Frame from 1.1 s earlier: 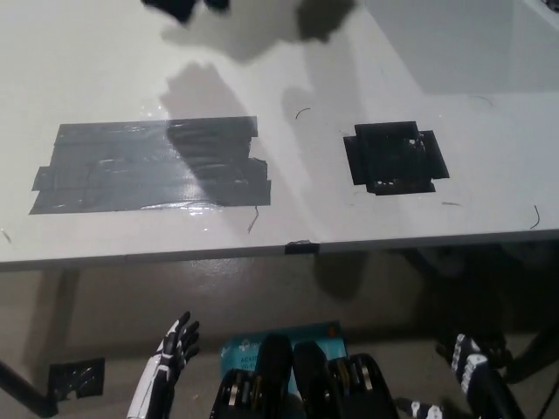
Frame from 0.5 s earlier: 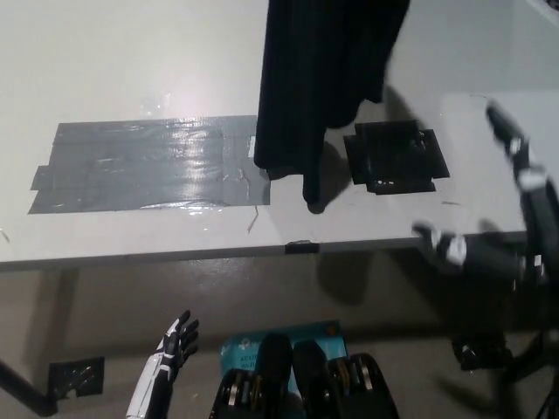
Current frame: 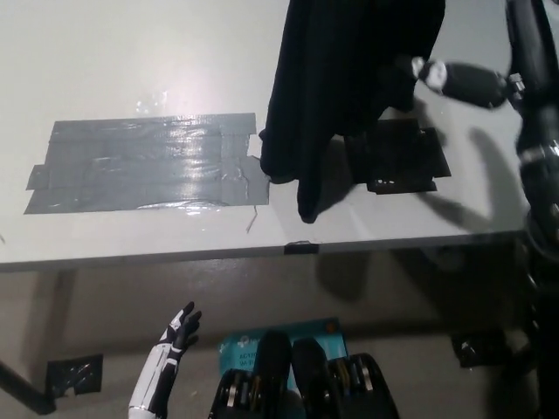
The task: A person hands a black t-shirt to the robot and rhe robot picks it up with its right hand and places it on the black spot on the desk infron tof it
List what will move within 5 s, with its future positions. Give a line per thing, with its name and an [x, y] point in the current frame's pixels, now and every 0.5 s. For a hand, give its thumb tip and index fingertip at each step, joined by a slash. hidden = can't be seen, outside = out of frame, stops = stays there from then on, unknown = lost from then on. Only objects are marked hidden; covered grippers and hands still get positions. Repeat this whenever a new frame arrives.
black t-shirt: [343, 77] [356, 75] [354, 76] [373, 89] [400, 108] [401, 130] [361, 142] [361, 144] stops
left robot hand: [199, 313]/[192, 303] [202, 311]/[195, 301] [205, 310]/[199, 300] [211, 314]/[206, 304] [212, 320]/[204, 306] [224, 329]/[207, 305] [221, 329]/[209, 300] [206, 323]/[210, 295] [210, 311]/[210, 290] [217, 304]/[212, 293] [218, 312]/[213, 301]
right robot hand: [397, 61]/[502, 0] [373, 25]/[429, 0] outside outside outside outside [342, 135]/[331, 85] [384, 168]/[374, 101] [419, 238]/[419, 147] [383, 353]/[400, 251] [346, 402]/[374, 303]

